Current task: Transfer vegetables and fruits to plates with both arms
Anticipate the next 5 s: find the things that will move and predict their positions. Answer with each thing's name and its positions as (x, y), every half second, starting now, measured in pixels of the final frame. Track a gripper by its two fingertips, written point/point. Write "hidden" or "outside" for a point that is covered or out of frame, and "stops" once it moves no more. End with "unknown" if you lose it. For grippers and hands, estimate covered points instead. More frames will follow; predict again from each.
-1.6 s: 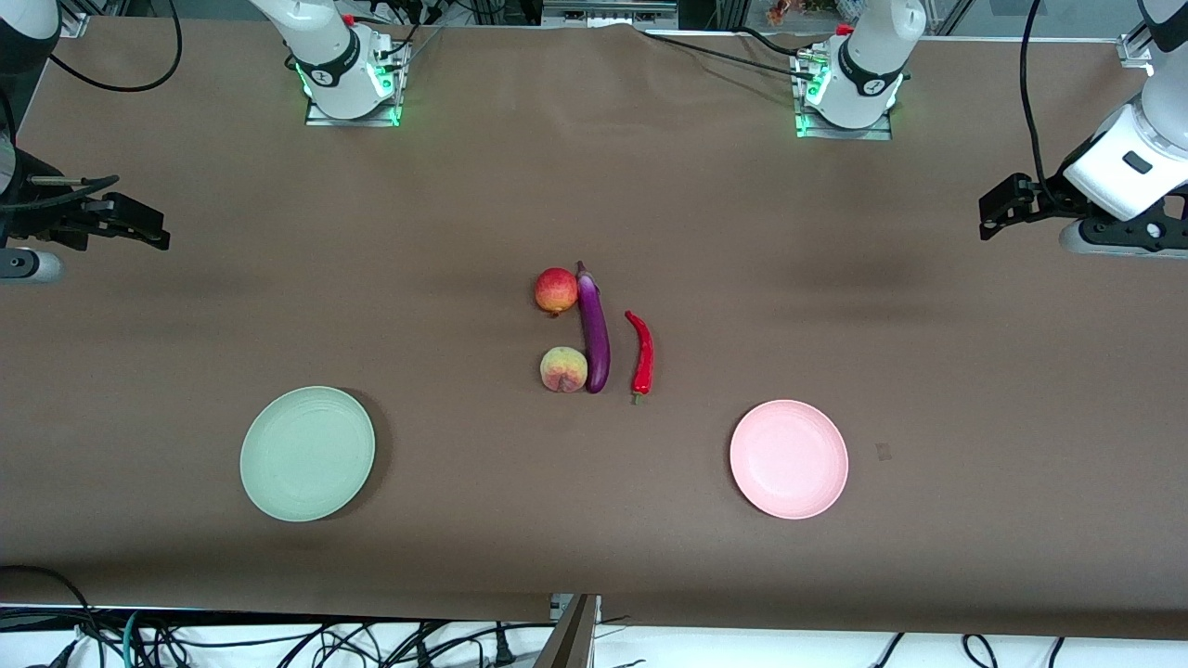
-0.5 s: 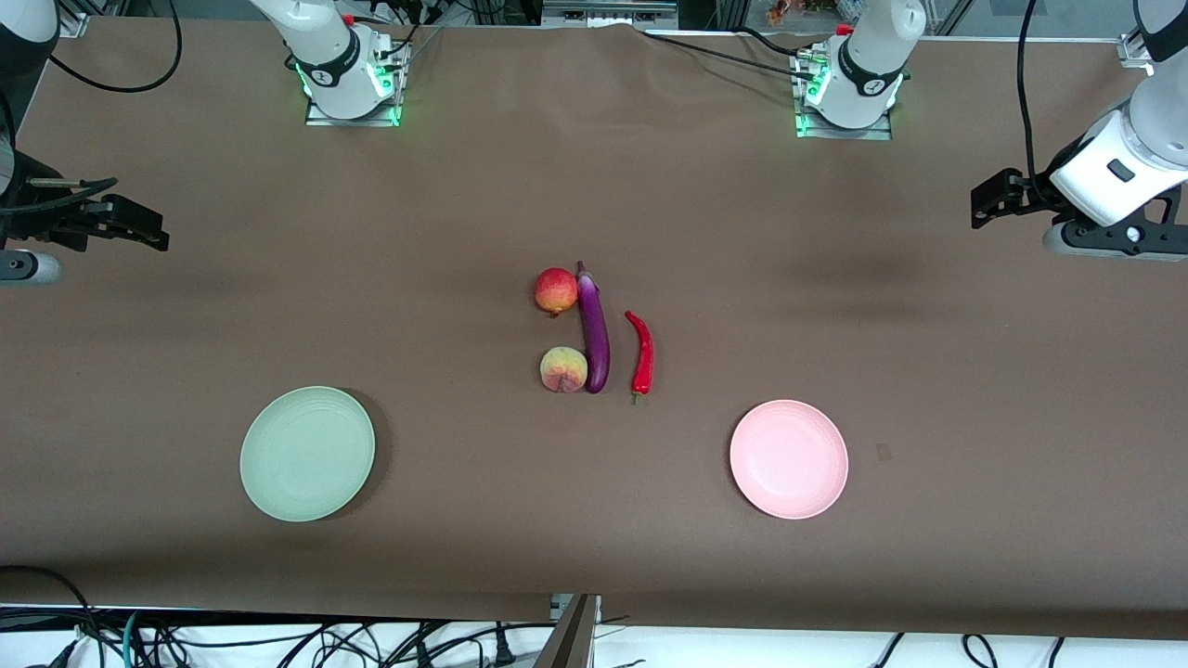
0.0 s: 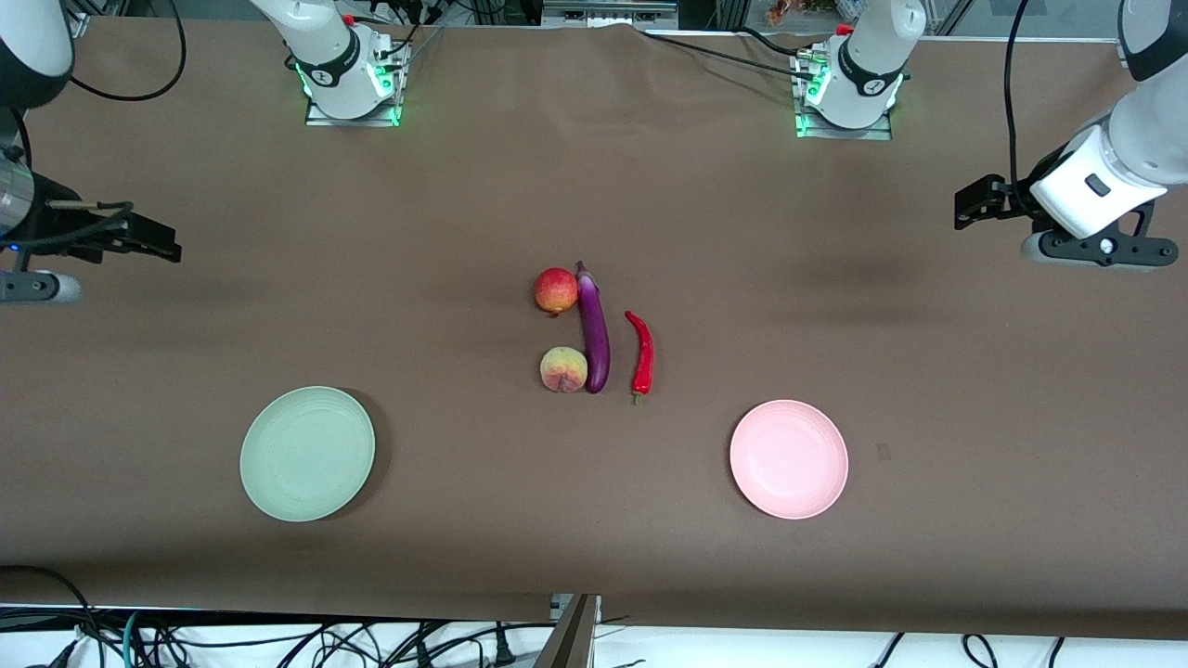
red pomegranate: (555, 291) (555, 291) (555, 291) (555, 291) (555, 291) (555, 291) (555, 291) (555, 291) (557, 290) (514, 315) (433, 361)
red chili pepper: (642, 354) (642, 354) (642, 354) (642, 354) (642, 354) hidden (655, 353) (715, 366) (807, 400) (836, 429) (816, 446)
robot's left gripper: (958, 221)/(1031, 226) (899, 265)/(966, 275) (773, 358)/(832, 358) (679, 367)/(731, 364) (635, 347)/(684, 345) (627, 348)/(666, 348) (648, 352)/(659, 352) (709, 356)/(721, 356) (822, 396)/(835, 398) (822, 455)/(835, 458) (803, 458)/(815, 461)
robot's right gripper: (103, 256)/(175, 256) (123, 268)/(192, 267) (162, 282)/(224, 279) (269, 304)/(325, 302) (382, 327)/(433, 328) (468, 323)/(517, 327) (510, 311)/(558, 314) (529, 299)/(576, 301) (529, 288)/(576, 289) (533, 287)/(573, 287) (483, 332)/(526, 332)

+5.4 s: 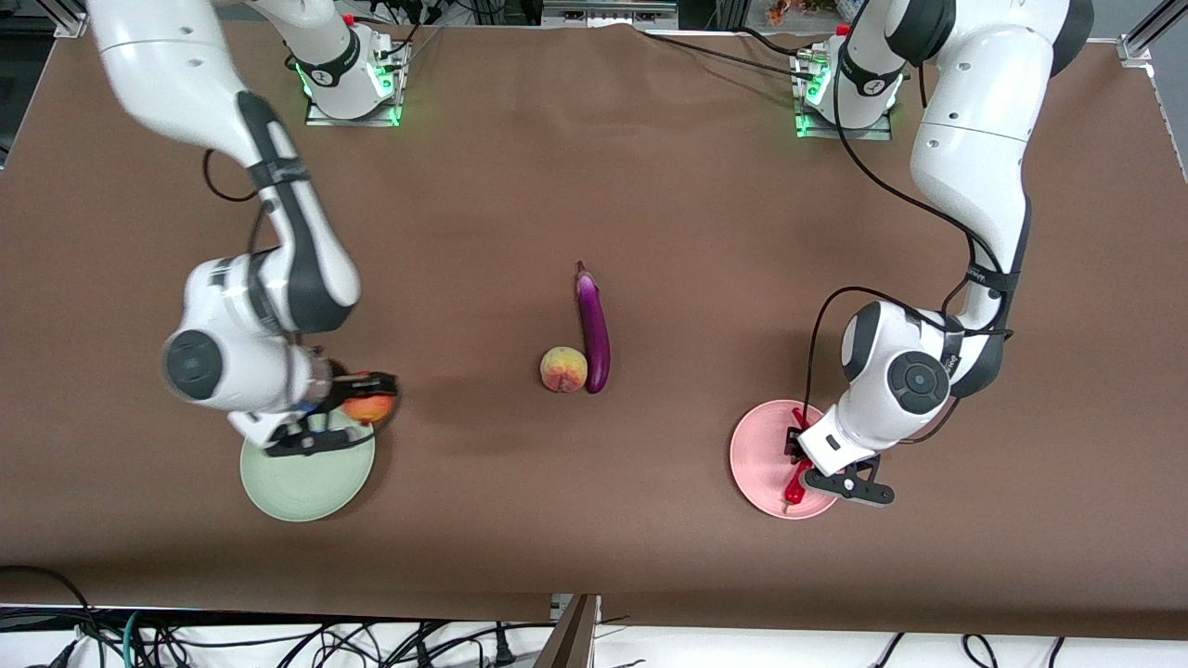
red pomegranate: (368, 399) (295, 430) (287, 445) (316, 462) (336, 471) stops
yellow-pink peach: (564, 369) (564, 369) (564, 369) (564, 369) (564, 369) (564, 369) (565, 371) (568, 372) (542, 377) (443, 398) (343, 419)
purple eggplant: (594, 328) (594, 328) (594, 328) (594, 329) (600, 330) (660, 345) (746, 396) (797, 440) stops
robot's left gripper: (796, 455)/(827, 461) (786, 431)/(840, 445) (670, 359)/(723, 368) (582, 324)/(630, 330) (596, 332)/(617, 334) (651, 344)/(672, 344) (742, 392)/(765, 393) (785, 441)/(808, 447) (772, 436)/(794, 442) (763, 437)/(816, 450) (790, 423)/(847, 428)
robot's right gripper: (344, 397)/(388, 391) (269, 433)/(311, 421) (253, 449)/(297, 435) (290, 452)/(341, 440) (360, 429)/(408, 424) (436, 406)/(484, 409) (533, 385)/(580, 390) (541, 384)/(588, 384) (550, 379)/(593, 377) (477, 400)/(523, 398) (258, 426)/(305, 410)

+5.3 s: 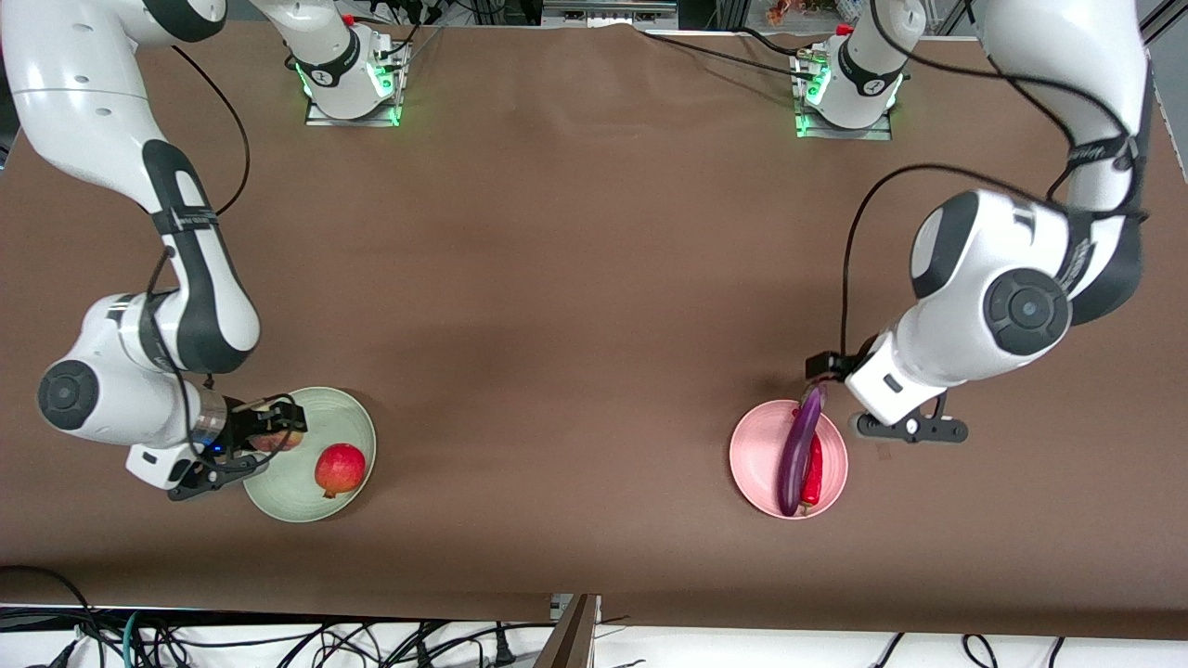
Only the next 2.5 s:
robot's left gripper: (816, 376)/(877, 380) (909, 317)/(980, 328) (1016, 241)/(1096, 244) (998, 224)/(1076, 227) (1006, 225)/(1084, 227) (1012, 227)/(1090, 228)
robot's right gripper: (256, 445)/(300, 428) (265, 458)/(308, 441) (241, 450)/(291, 429) (196, 399)/(254, 381) (176, 283)/(246, 273) (138, 226)/(216, 218)

